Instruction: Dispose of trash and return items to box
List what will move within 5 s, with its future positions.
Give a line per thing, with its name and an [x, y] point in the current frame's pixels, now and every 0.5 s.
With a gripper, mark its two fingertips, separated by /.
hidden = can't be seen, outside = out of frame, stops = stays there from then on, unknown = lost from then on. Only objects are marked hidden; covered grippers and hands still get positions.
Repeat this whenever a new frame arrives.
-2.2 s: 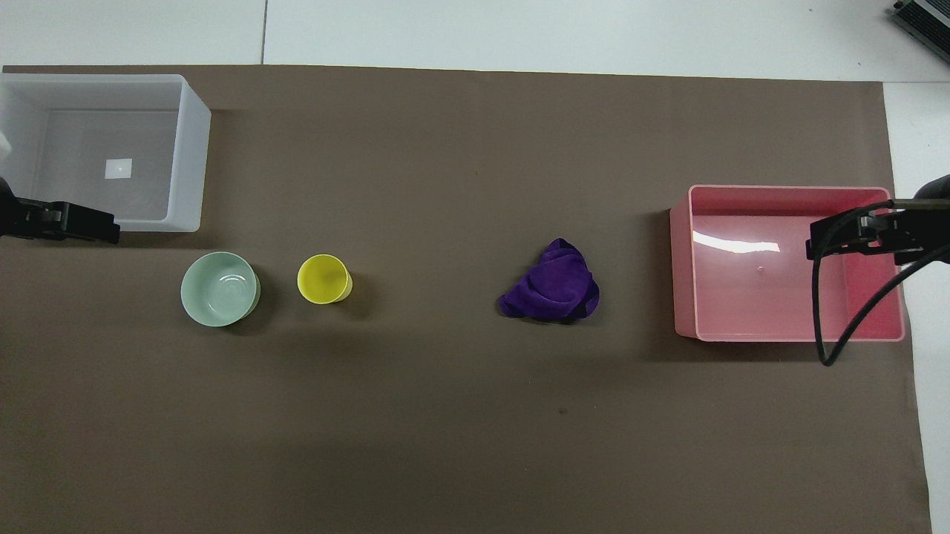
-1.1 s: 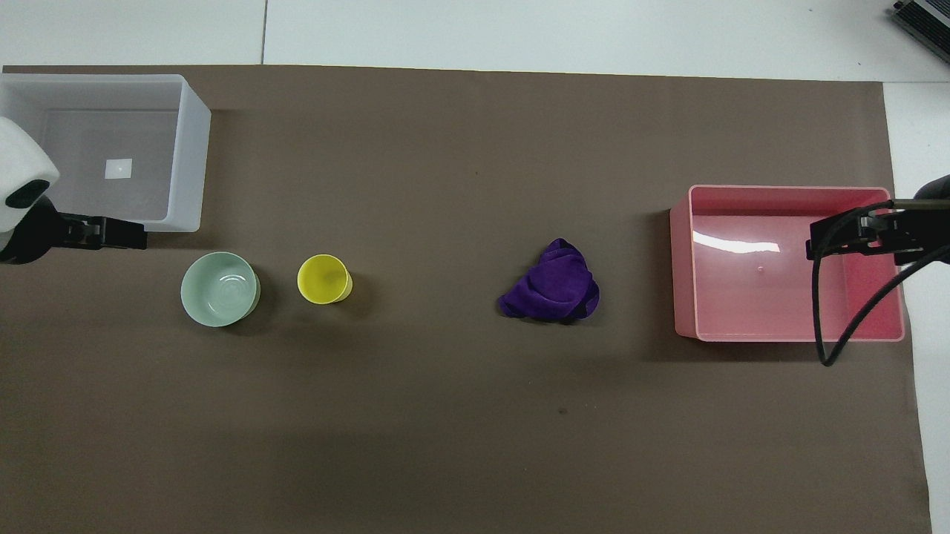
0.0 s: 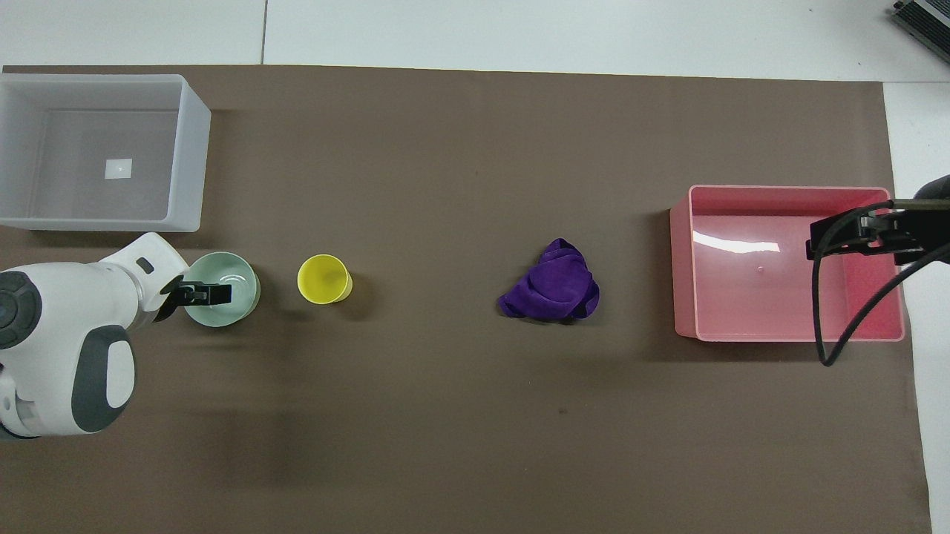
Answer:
pale green bowl: [220, 289] [220, 289] [223, 285] [211, 273] [152, 227] [105, 160] [94, 132] [96, 132] [106, 144] [114, 152] [114, 153]
robot's left gripper: [222, 288]/[167, 287] [222, 287]/[169, 286] [204, 287]/[195, 287] [179, 272]/[178, 272] [112, 220]/[111, 220] [52, 156]/[50, 156] [49, 126]/[48, 126] [54, 135]/[53, 135] [73, 148]/[72, 148] [82, 152]/[74, 153] [78, 137]/[25, 139]
robot's right gripper: [896, 255]/[813, 250] [896, 255]/[813, 250] [896, 255]/[813, 250] [899, 251]/[815, 246] [885, 257]/[803, 253] [883, 259]/[801, 256] [875, 261]/[794, 259] [854, 263]/[774, 263] [778, 247]/[706, 247] [669, 241]/[608, 238] [623, 263]/[566, 262]

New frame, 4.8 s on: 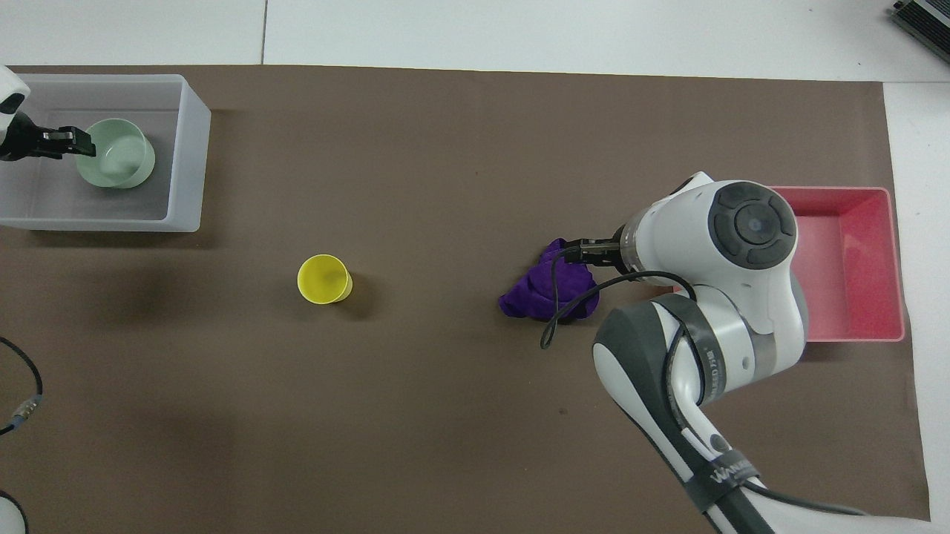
yellow cup: [324, 279] [324, 279] [324, 279] [324, 279] [324, 279] [320, 274] [315, 267] [275, 237] [186, 176] [124, 150] [102, 141]
purple cloth: [552, 285] [552, 285] [552, 285] [552, 285] [552, 285] [559, 284] [580, 282] [630, 271] [731, 249] [824, 251] [794, 251]
robot's left gripper: [87, 147]/[55, 150] [85, 135]/[22, 134] [205, 189]/[142, 190] [287, 236]/[232, 236] [314, 261]/[264, 261] [309, 269]/[282, 269] [301, 268]/[298, 268] [246, 233]/[243, 233] [160, 174]/[157, 174] [97, 147]/[94, 147] [74, 140]/[72, 140]
robot's right gripper: [637, 259]/[579, 257] [601, 264]/[546, 268] [592, 267]/[541, 280] [585, 269]/[536, 284] [562, 281]/[550, 285] [562, 275]/[557, 276] [581, 270]/[575, 271] [635, 256]/[629, 257] [745, 229]/[738, 230] [843, 233]/[836, 234] [810, 236]/[804, 236]

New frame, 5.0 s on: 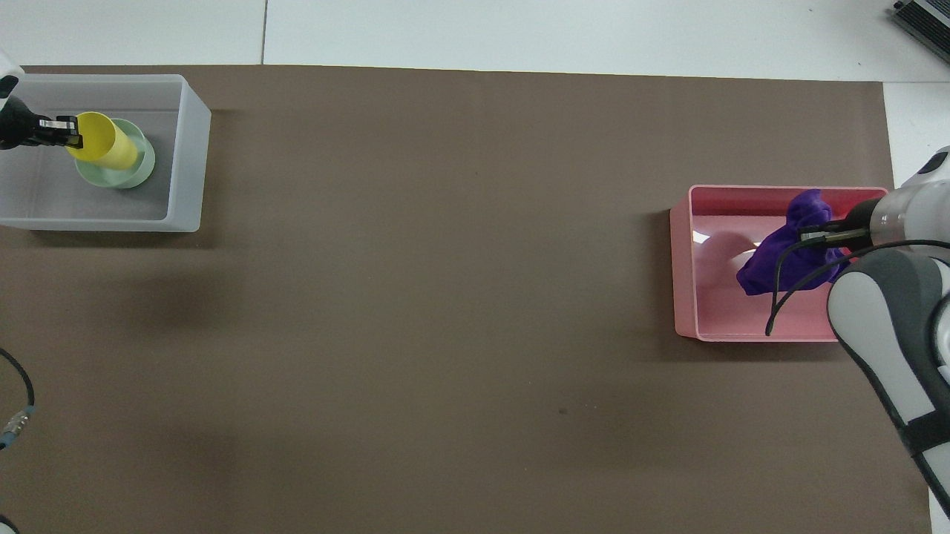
purple cloth: [794, 251] [777, 257] [760, 260] stops
robot's left gripper: [74, 140]/[72, 140] [74, 144]/[71, 144] [82, 150]/[75, 151] [92, 144]/[41, 149] [86, 150]/[23, 148] [143, 199]/[75, 196] [134, 230]/[60, 226] [120, 224]/[44, 219] [125, 224]/[49, 222] [120, 225]/[44, 227] [119, 226]/[42, 229]
robot's right gripper: [810, 236]/[804, 236] [793, 244]/[788, 244] [773, 248]/[767, 249] [765, 253]/[760, 254] [771, 254]/[756, 254] [795, 245]/[742, 248] [804, 237]/[744, 234] [858, 247]/[787, 241] [908, 254]/[828, 247] [949, 259]/[861, 253] [931, 275]/[847, 271]

